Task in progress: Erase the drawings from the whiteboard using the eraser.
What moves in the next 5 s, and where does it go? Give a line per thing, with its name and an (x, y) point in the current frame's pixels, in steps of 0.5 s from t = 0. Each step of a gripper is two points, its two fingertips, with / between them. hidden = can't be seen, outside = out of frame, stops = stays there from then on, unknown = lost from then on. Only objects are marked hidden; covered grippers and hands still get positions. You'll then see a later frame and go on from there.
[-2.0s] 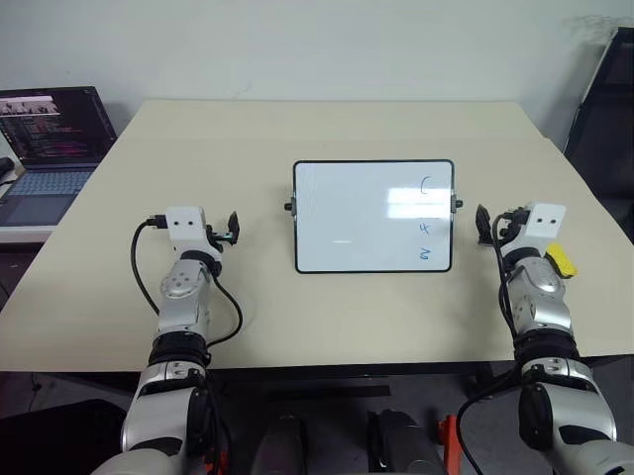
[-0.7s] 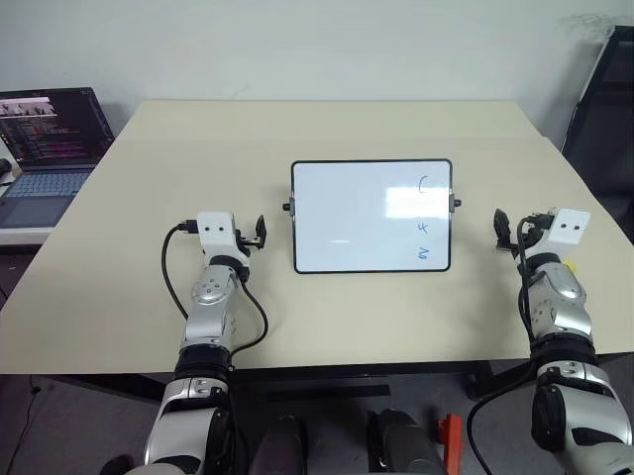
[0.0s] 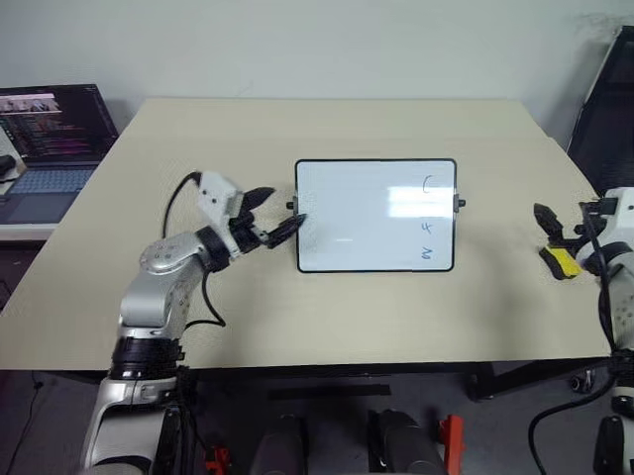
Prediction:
left gripper: (275, 189)/(306, 215) (418, 220)/(443, 254) (430, 240)/(453, 278) (429, 244)/(451, 283) (429, 252)/(450, 290) stops
right gripper: (535, 204)/(582, 203) (549, 237)/(587, 239) (537, 247)/(573, 246) (532, 255)/(567, 253) (533, 256)/(567, 255) (535, 255)/(570, 255) (536, 254)/(571, 254) (535, 252)/(571, 252) (534, 250)/(570, 249) (533, 255)/(569, 251) (536, 257)/(573, 252)

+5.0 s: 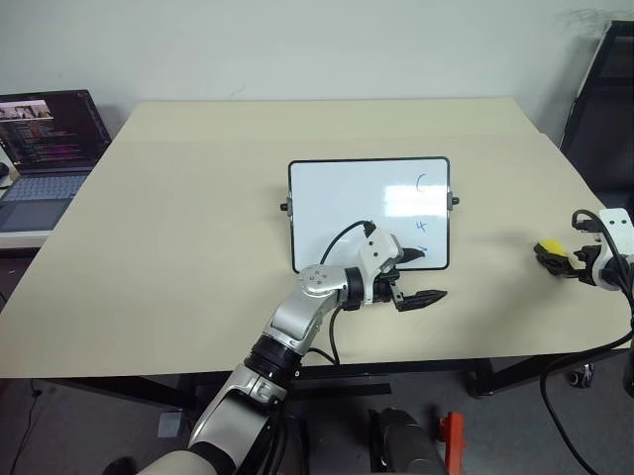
yellow and black eraser: (556, 259) (558, 257) (559, 256) (550, 225) (541, 193) (491, 167) (435, 162) (434, 164) (432, 171) (425, 198) (436, 165)
left gripper: (425, 254)/(447, 292) (424, 254)/(447, 291) (424, 254)/(446, 291) (370, 230)/(394, 266) (317, 206)/(343, 240) (283, 198)/(308, 240) (294, 200)/(317, 246) stops
right gripper: (536, 257)/(573, 252) (546, 258)/(569, 253) (552, 258)/(569, 252) (543, 228)/(560, 219) (534, 197)/(551, 186) (483, 174)/(501, 159) (425, 170)/(439, 152) (426, 172)/(438, 155) (425, 178)/(436, 162) (420, 205)/(429, 188) (430, 173)/(441, 156)

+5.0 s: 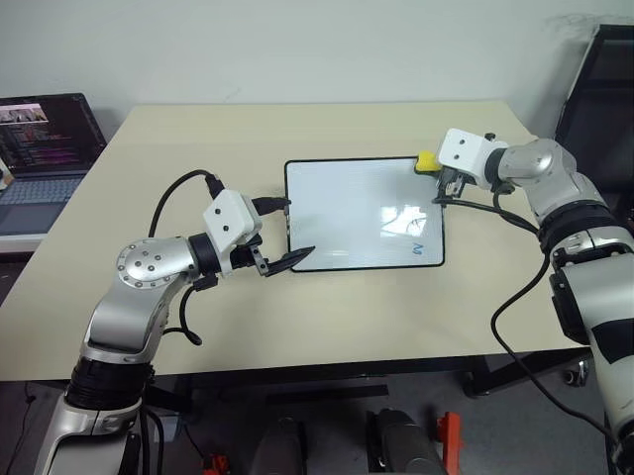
yellow and black eraser: (436, 165) (423, 184) (472, 181) (517, 201) (523, 208) (529, 215) (492, 199) (438, 201) (425, 206) stops
right gripper: (430, 173)/(441, 156) (416, 191)/(428, 174) (465, 190)/(480, 173) (510, 210)/(526, 194) (516, 217)/(532, 201) (521, 224)/(538, 207) (484, 208)/(500, 192) (431, 210)/(445, 194) (418, 213)/(432, 197) stops

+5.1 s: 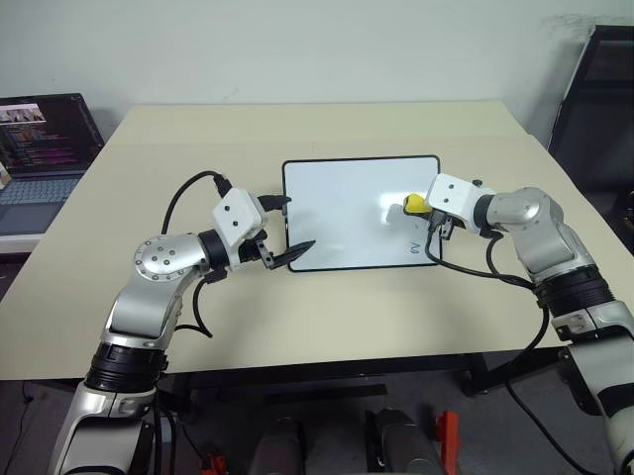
yellow and black eraser: (424, 208) (427, 212) (433, 209) (467, 193) (496, 192) (524, 191) (488, 203) (442, 224) (428, 230) (417, 241) (422, 251)
left gripper: (291, 199)/(316, 240) (291, 199)/(316, 240) (291, 199)/(316, 239) (292, 199)/(316, 240) (292, 200)/(316, 241) (292, 201)/(316, 242) (293, 200)/(317, 242) (297, 203)/(320, 245) (300, 212)/(321, 254) stops
right gripper: (418, 215)/(430, 199) (421, 218)/(433, 203) (427, 216)/(440, 200) (460, 202)/(474, 185) (488, 201)/(504, 184) (516, 200)/(534, 184) (480, 213)/(496, 196) (435, 233)/(448, 217) (422, 237)/(433, 222) (412, 248)/(421, 232) (418, 258)/(427, 242)

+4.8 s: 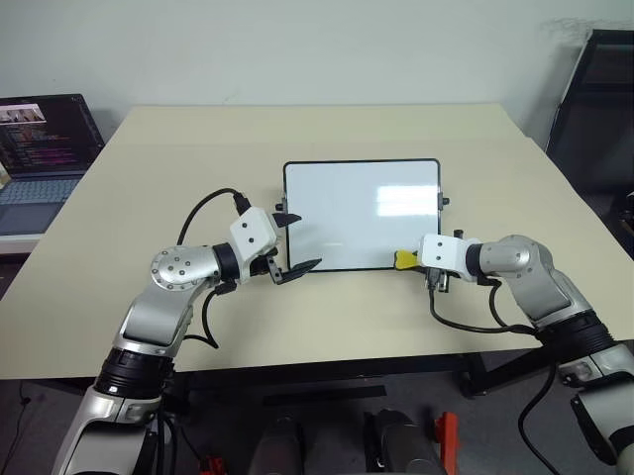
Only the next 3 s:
yellow and black eraser: (416, 261) (430, 239) (432, 225) (561, 189) (556, 243) hidden hidden
left gripper: (302, 218)/(322, 259) (305, 213)/(326, 255) (319, 201)/(343, 243) (397, 208)/(419, 252) (420, 208)/(441, 256) (322, 166)/(358, 200) (225, 123)/(276, 143)
right gripper: (411, 268)/(420, 252) (425, 246)/(435, 230) (426, 232)/(438, 216) (557, 197)/(574, 183) (548, 246)/(567, 238) (521, 228)/(549, 218) (495, 210)/(532, 197)

